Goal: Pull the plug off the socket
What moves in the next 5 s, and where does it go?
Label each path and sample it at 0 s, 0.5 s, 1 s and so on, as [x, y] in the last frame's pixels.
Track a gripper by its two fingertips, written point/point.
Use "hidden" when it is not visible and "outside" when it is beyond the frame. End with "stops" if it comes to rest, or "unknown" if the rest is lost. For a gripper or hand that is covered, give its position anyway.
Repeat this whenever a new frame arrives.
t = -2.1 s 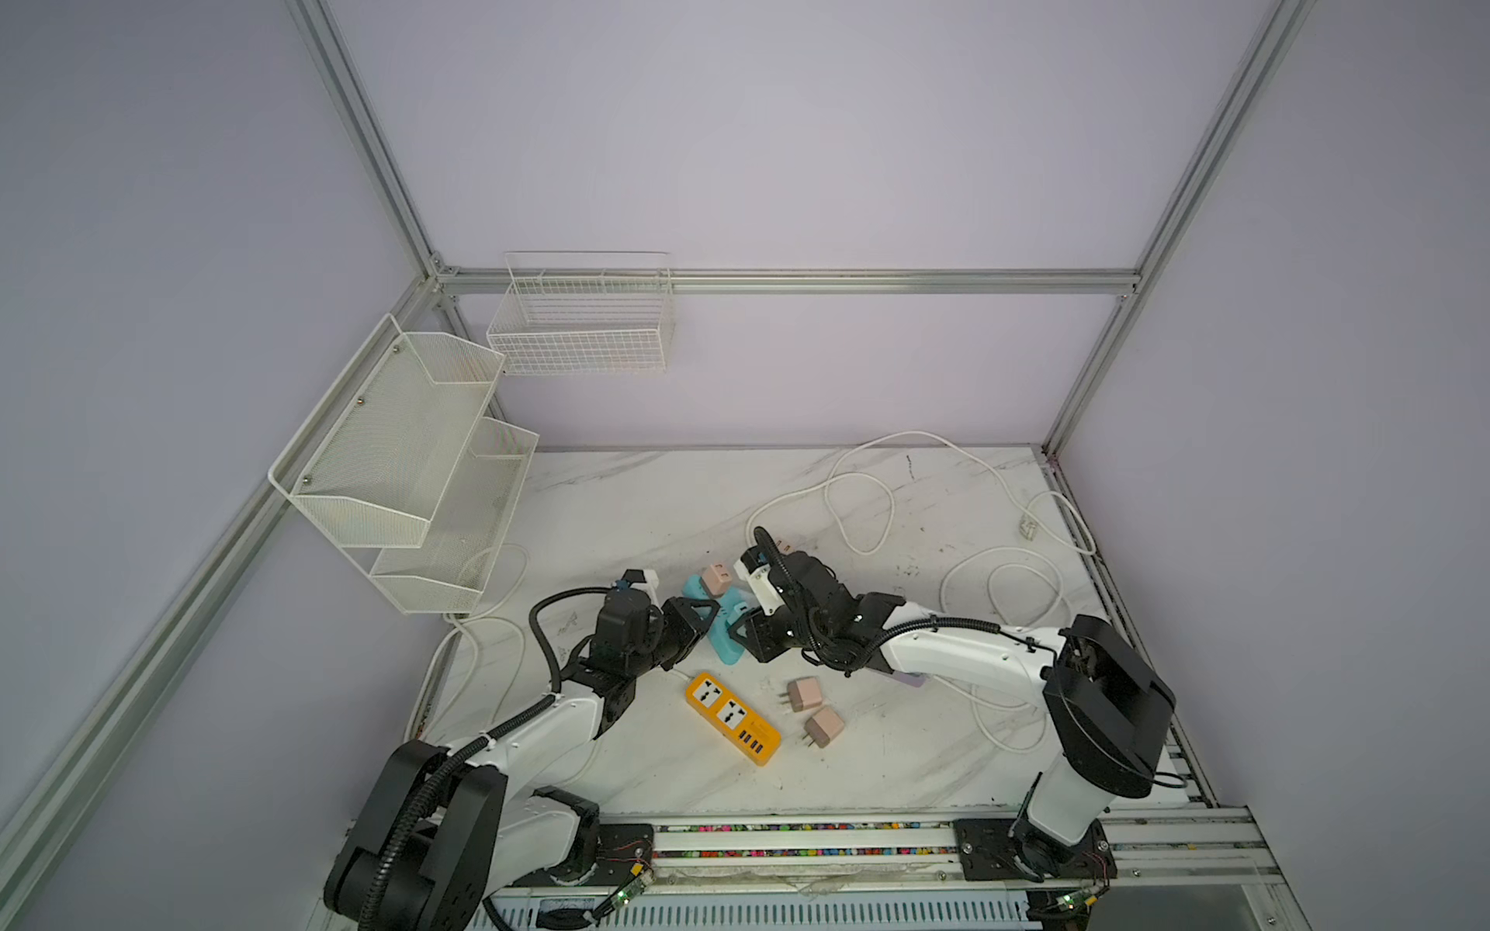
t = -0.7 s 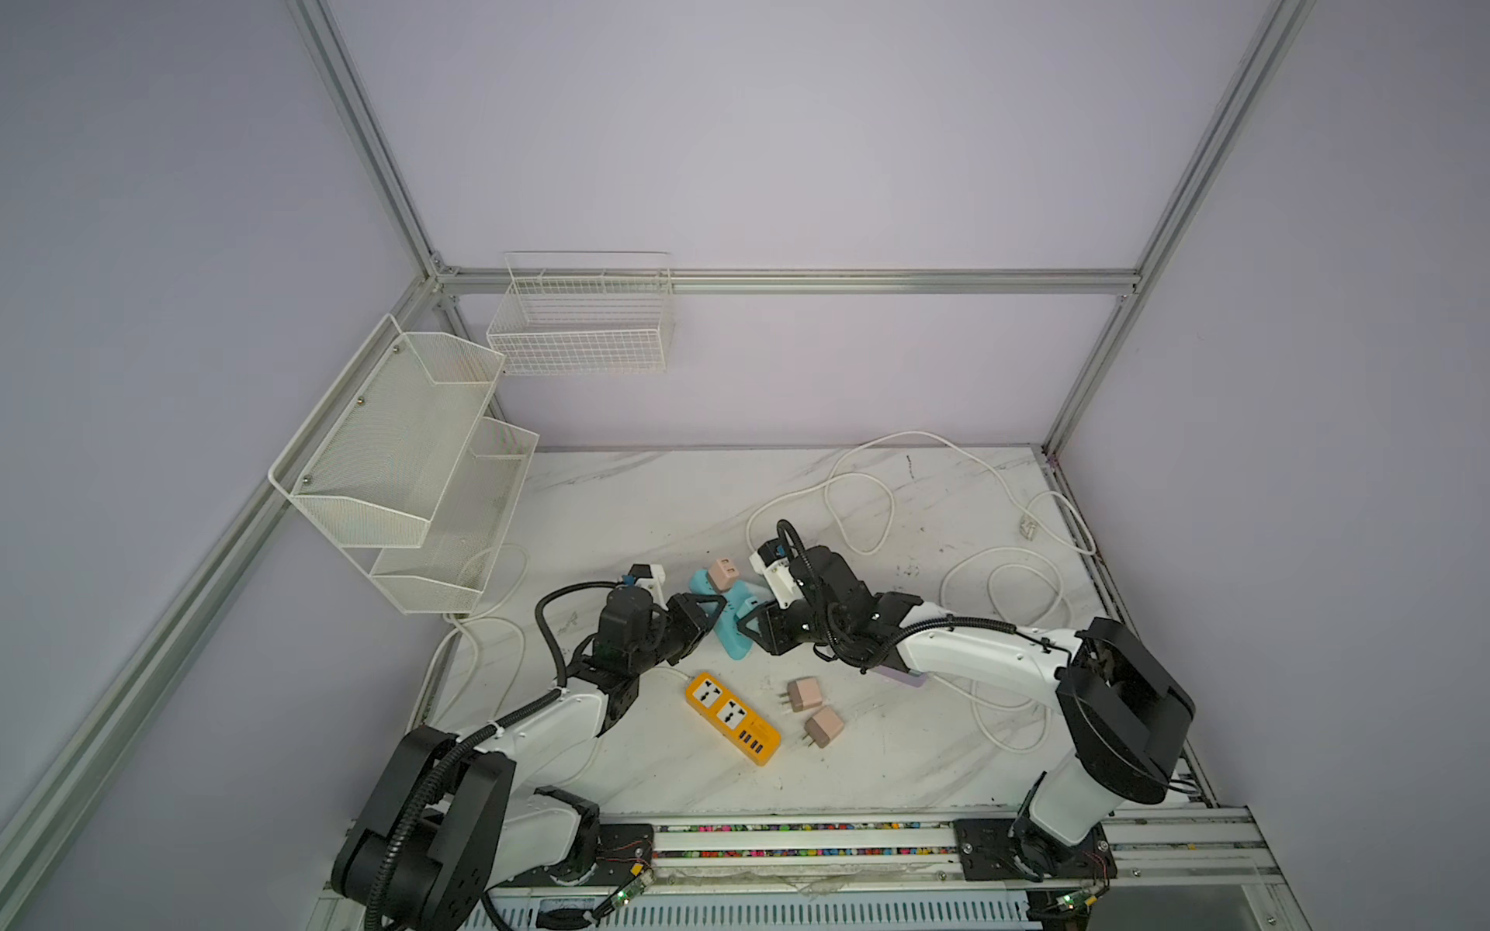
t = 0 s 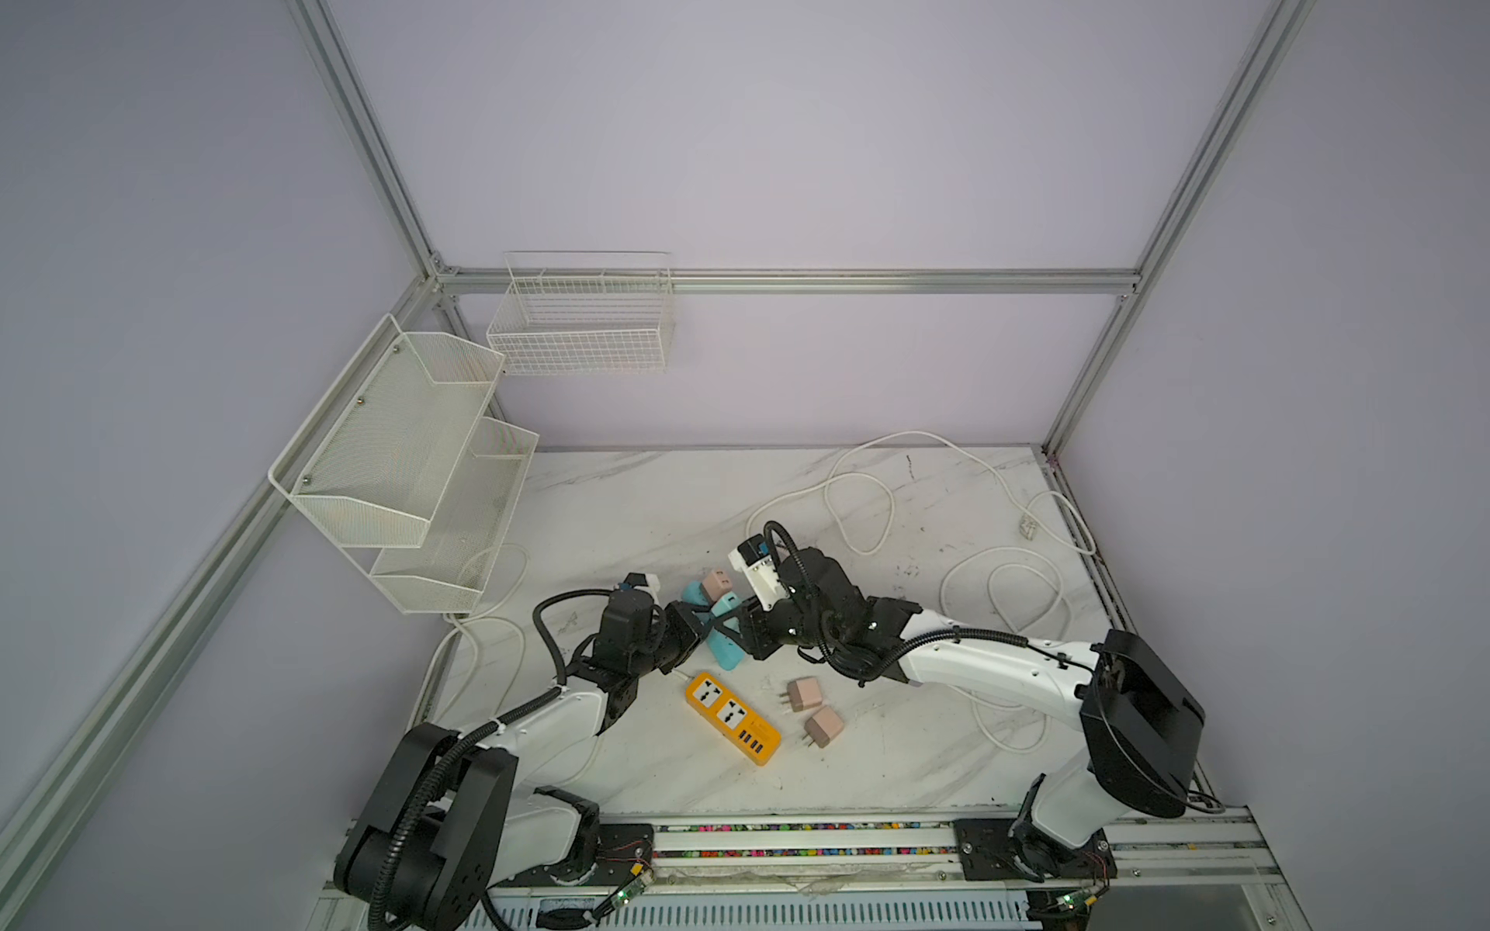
teal plug: [736, 621] [780, 617] [782, 626] [785, 635] stops
robot's right gripper: [718, 620]/[730, 613] [767, 618]/[780, 615] [766, 636]/[779, 636] [766, 644]/[779, 644] [770, 645]/[794, 644] [766, 638]/[802, 633] [751, 624]/[787, 614] [724, 595]/[760, 588] [717, 591]/[750, 588] [717, 600]/[741, 597] [723, 600]/[737, 597]

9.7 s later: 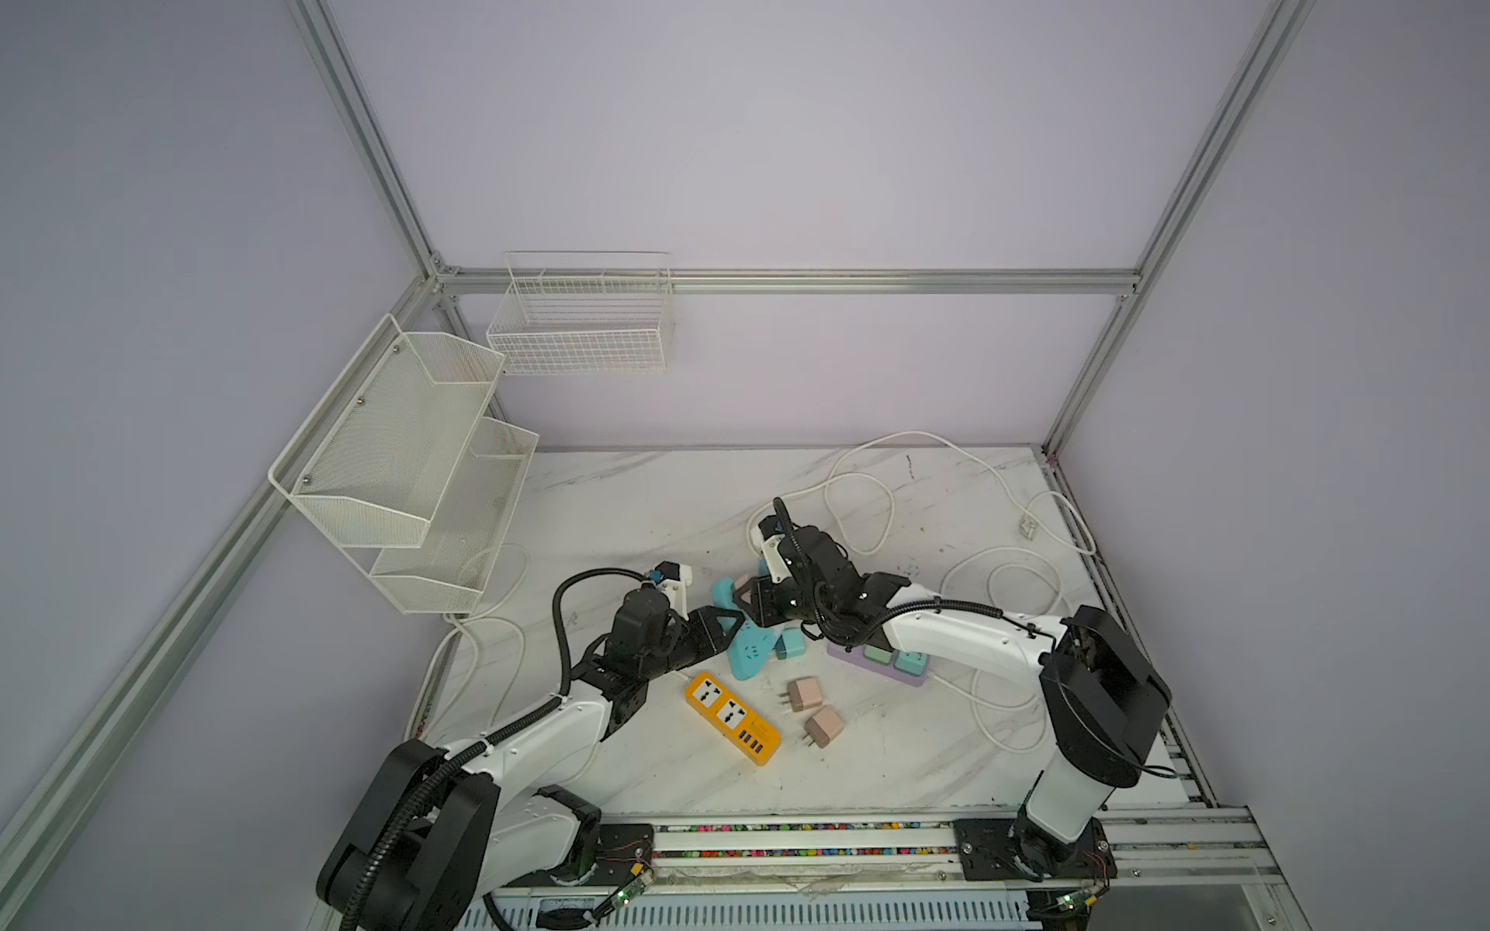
teal triangular socket: [747, 628] [749, 628] [750, 628] [750, 627] [742, 626] [724, 626] [720, 620] [716, 606] [712, 606] stops
pink plug: [750, 594] [753, 591] [754, 589] [754, 588] [751, 584] [743, 577] [768, 589] [760, 630] [752, 648] [745, 657] [745, 663]
robot's left gripper: [729, 622]/[740, 617] [730, 623]/[741, 617] [732, 622]/[742, 616] [732, 621]/[742, 616] [733, 618]/[744, 613] [712, 622]/[723, 616] [705, 619]/[716, 612] [700, 602]/[709, 594] [695, 598]/[703, 589] [686, 613]/[701, 597] [672, 632]/[696, 610]
robot's right gripper: [734, 597]/[748, 594] [734, 598]/[748, 595] [736, 598]/[749, 594] [736, 598]/[749, 595] [738, 594]/[751, 591] [729, 582]/[742, 578] [758, 582]/[770, 581] [749, 629]/[761, 629] [734, 659]/[745, 660] [730, 662]/[744, 662] [729, 662]/[758, 660]

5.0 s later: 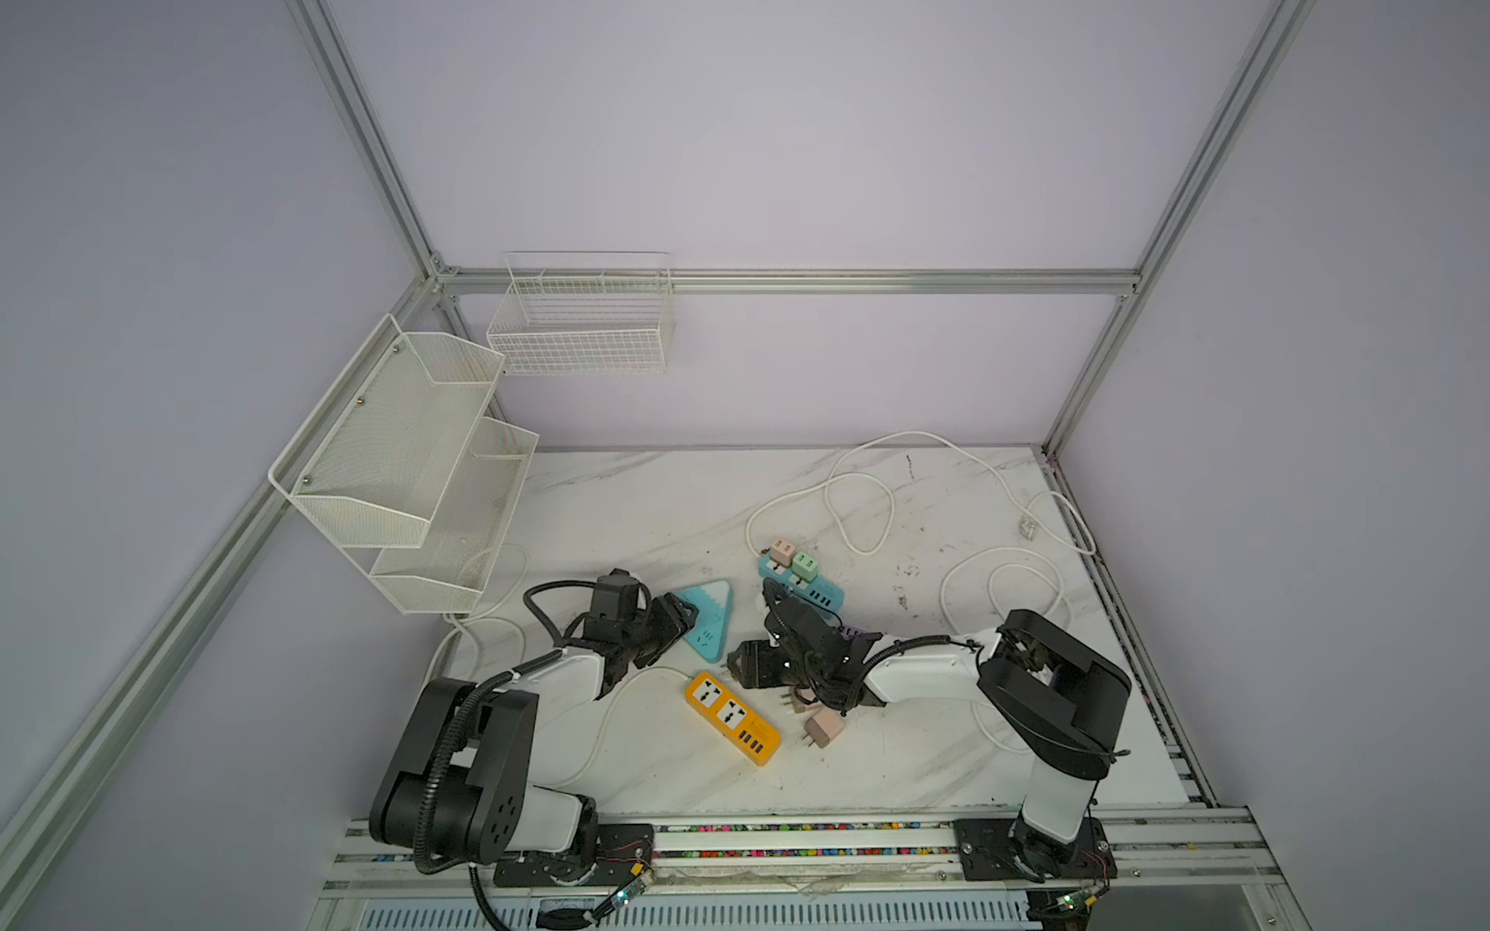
robot's left gripper: [672, 632]/[696, 610] [660, 633]/[688, 608] [678, 618]/[705, 595] [712, 636]/[743, 616] [721, 640]/[752, 621] [732, 626]/[763, 607] [733, 626]/[765, 608] [751, 608]/[781, 590] [765, 596]/[786, 583] [776, 596]/[792, 586] [780, 594]/[793, 586]
robot's right gripper: [729, 662]/[758, 660] [733, 639]/[768, 632] [769, 592]/[804, 584] [773, 585]/[808, 573] [781, 574]/[815, 562] [790, 573]/[816, 562] [794, 576]/[813, 568] [800, 581]/[815, 575] stops

